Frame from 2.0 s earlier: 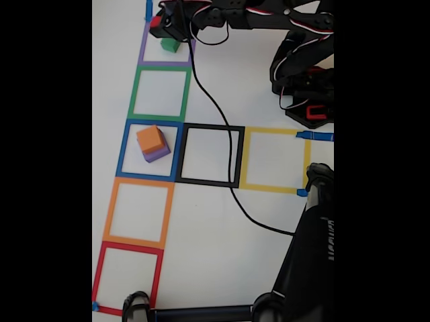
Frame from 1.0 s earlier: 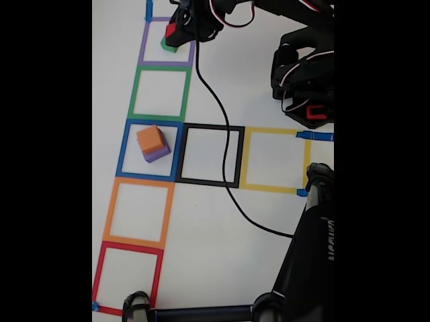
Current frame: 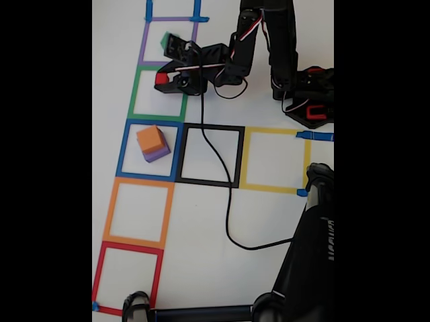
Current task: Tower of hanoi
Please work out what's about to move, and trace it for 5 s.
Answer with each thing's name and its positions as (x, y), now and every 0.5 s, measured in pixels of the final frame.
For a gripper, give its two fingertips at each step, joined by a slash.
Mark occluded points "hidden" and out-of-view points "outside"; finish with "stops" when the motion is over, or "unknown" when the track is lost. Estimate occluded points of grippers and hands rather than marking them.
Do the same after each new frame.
black robot gripper: (155, 87)/(158, 72) (156, 90)/(158, 75) (153, 97)/(156, 75) (149, 67)/(151, 56) outside outside (180, 10)/(191, 0) (170, 26)/(185, 1) (164, 38)/(180, 10) (159, 50)/(176, 19) (162, 51)/(177, 25)

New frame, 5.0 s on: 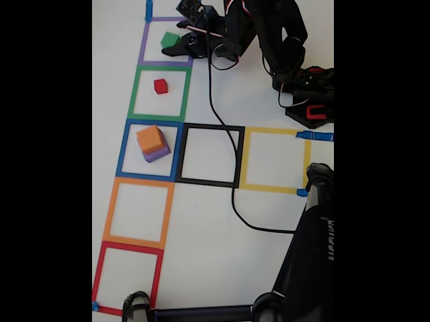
green cube: (171, 42) (171, 40) (165, 34) (159, 28) (152, 23) (145, 32) (150, 63) (141, 110) (139, 132) (144, 134) (146, 133)
black robot gripper: (162, 51)/(177, 25) (165, 46)/(176, 27) (159, 40)/(169, 21) (153, 34)/(163, 16) (146, 30)/(154, 11) (139, 41)/(142, 17) (147, 74)/(145, 48) (139, 121)/(136, 99) (138, 142)/(134, 122) (142, 143)/(138, 123) (143, 135)/(139, 117)

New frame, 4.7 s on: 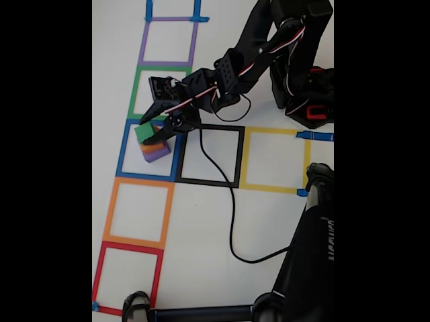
black robot gripper: (144, 143)/(140, 123) (143, 129)/(139, 114) (141, 116)/(139, 105) (154, 85)/(152, 76) (187, 26)/(187, 17) (202, 15)/(212, 0) (168, 67)/(177, 33) (163, 86)/(170, 52) (165, 95)/(172, 62) (159, 99)/(164, 67) (155, 100)/(159, 72)

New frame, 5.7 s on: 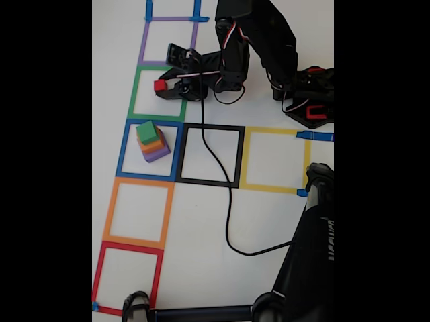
small red cube: (161, 86) (153, 79) (146, 71) (153, 52) (172, 36) (160, 79) (145, 111) (142, 119) (144, 124) (144, 127) (144, 127)
black robot gripper: (157, 93)/(159, 79) (150, 87)/(152, 71) (143, 80)/(144, 63) (151, 63)/(150, 42) (170, 50)/(168, 25) (158, 90)/(155, 69) (143, 120)/(141, 103) (140, 129)/(138, 111) (142, 132)/(140, 116) (143, 138)/(140, 118) (137, 136)/(132, 114)

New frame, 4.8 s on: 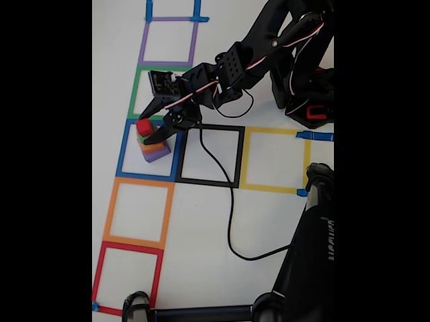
black robot gripper: (144, 142)/(139, 118) (126, 126)/(122, 108) (133, 78)/(132, 70) (169, 53)/(170, 48) (183, 52)/(183, 48) (196, 65)/(196, 60) (208, 76)/(207, 70) (216, 83)/(213, 78) (221, 88)/(216, 83) (226, 92)/(219, 88) (228, 94)/(221, 89)

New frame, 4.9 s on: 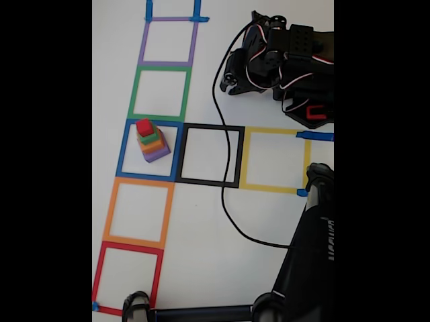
black robot gripper: (229, 94)/(222, 89) (224, 94)/(217, 89) (210, 89)/(205, 85) stops

